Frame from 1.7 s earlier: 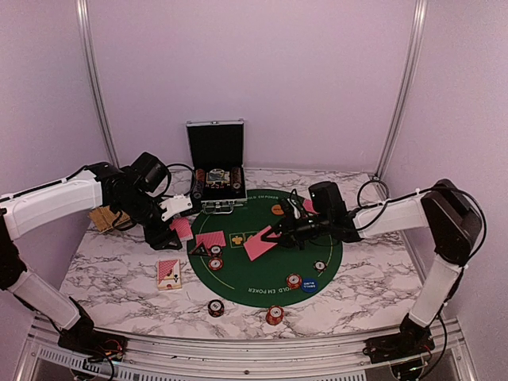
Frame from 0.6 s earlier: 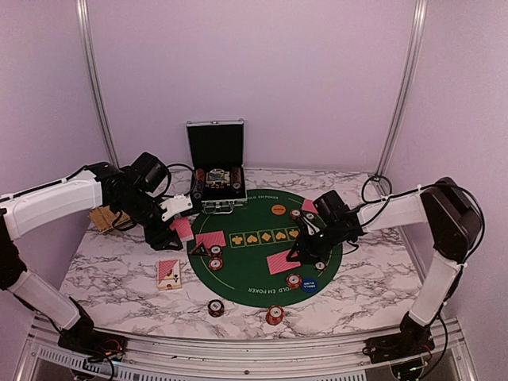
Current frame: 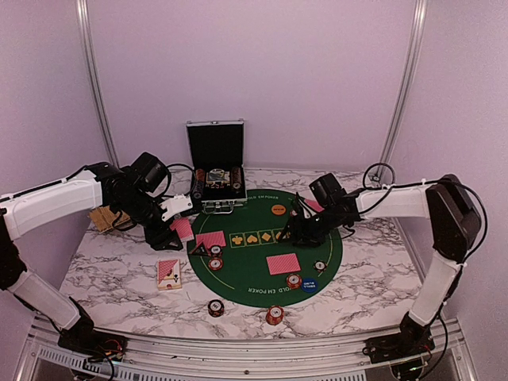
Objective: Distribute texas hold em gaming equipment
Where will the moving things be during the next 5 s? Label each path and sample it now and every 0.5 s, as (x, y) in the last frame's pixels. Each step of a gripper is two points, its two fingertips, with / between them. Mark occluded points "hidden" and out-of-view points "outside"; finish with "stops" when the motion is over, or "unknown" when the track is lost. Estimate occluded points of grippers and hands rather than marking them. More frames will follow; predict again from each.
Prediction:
robot's right gripper: (278, 241)/(292, 245) (259, 247)/(273, 249) (269, 256)/(283, 257) (271, 256)/(287, 258) (221, 230)/(234, 240) (194, 232)/(204, 246) (183, 227)/(192, 242) (170, 233)/(179, 249) (168, 235)/(176, 251) (176, 231)/(182, 244) (185, 227)/(190, 237)

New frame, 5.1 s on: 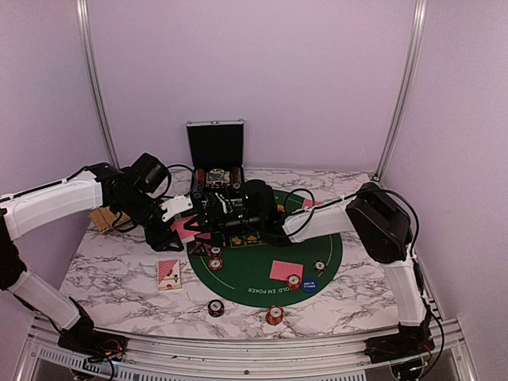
black five playing card: (187, 227) (189, 228) (197, 251) (204, 269) (204, 269) (204, 269) (204, 269) (200, 272) (196, 278) stops
robot's right gripper: (187, 226)/(192, 236) (192, 225)/(196, 232) (201, 227)/(202, 229) (204, 224)/(210, 234) (204, 228)/(214, 240) (216, 248)/(230, 257) (214, 259)/(224, 264) (215, 268)/(217, 269) (203, 279)/(203, 279) (209, 254)/(220, 260) (190, 228)/(200, 240)

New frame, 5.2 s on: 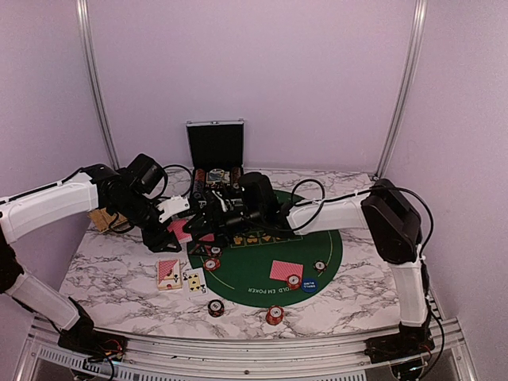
red-backed playing card: (182, 229) (183, 229) (183, 228) (183, 228) (189, 233) (203, 260) (202, 292) stops
robot's right gripper: (184, 230)/(193, 242) (169, 236)/(179, 247) (171, 233)/(181, 244) (182, 225)/(188, 232) (191, 222)/(195, 225) (203, 225)/(206, 230) (193, 214)/(201, 225) (184, 229)/(195, 241) (185, 222)/(197, 236) (176, 230)/(188, 244) (172, 231)/(182, 246)

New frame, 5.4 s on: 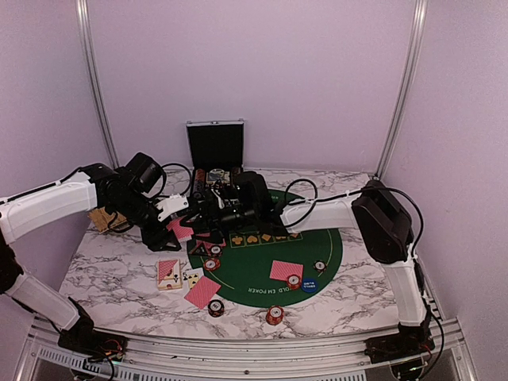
red-backed playing card: (181, 228) (182, 227) (184, 227) (191, 224) (203, 218) (217, 221) (214, 229) stops
robot's right gripper: (182, 224)/(191, 235) (189, 220)/(194, 227) (195, 223)/(197, 226) (202, 221)/(202, 221) (218, 210)/(218, 210) (228, 214)/(228, 214) (224, 222)/(224, 222) (224, 221)/(233, 227) (213, 204)/(225, 217) (190, 226)/(201, 241) (178, 224)/(188, 239)

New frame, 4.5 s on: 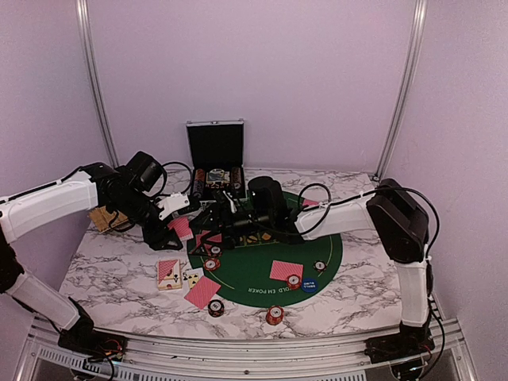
red-backed playing card: (181, 228) (182, 227) (183, 226) (184, 226) (185, 226) (186, 226) (188, 225) (195, 221) (208, 212) (273, 187) (311, 188)
robot's right gripper: (190, 226)/(201, 241) (178, 224)/(188, 239) (170, 230)/(181, 246) (176, 227)/(186, 241) (184, 222)/(190, 231) (192, 220)/(195, 223) (197, 221)/(198, 223) (196, 214)/(197, 215) (211, 206)/(211, 206) (281, 181)/(281, 181) (322, 183)/(322, 183)

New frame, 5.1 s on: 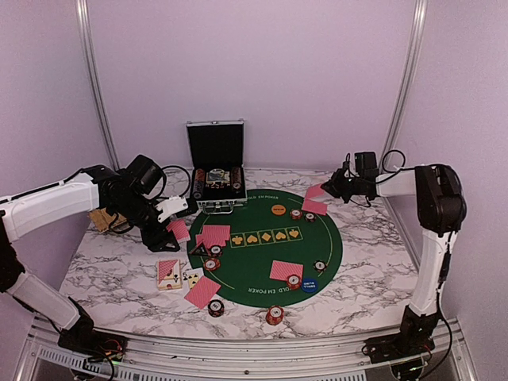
red-backed playing card: (317, 190) (316, 198) (314, 202) hidden hidden hidden hidden (314, 202) stops
robot's right gripper: (321, 187)/(321, 187) (321, 195)/(321, 195) (320, 192)/(331, 200) (272, 196)/(287, 208) (205, 221)/(217, 234) (189, 224)/(201, 238) (178, 227)/(189, 243) (172, 225)/(183, 241) (174, 227)/(184, 243) (185, 221)/(192, 233) (190, 222)/(195, 229)

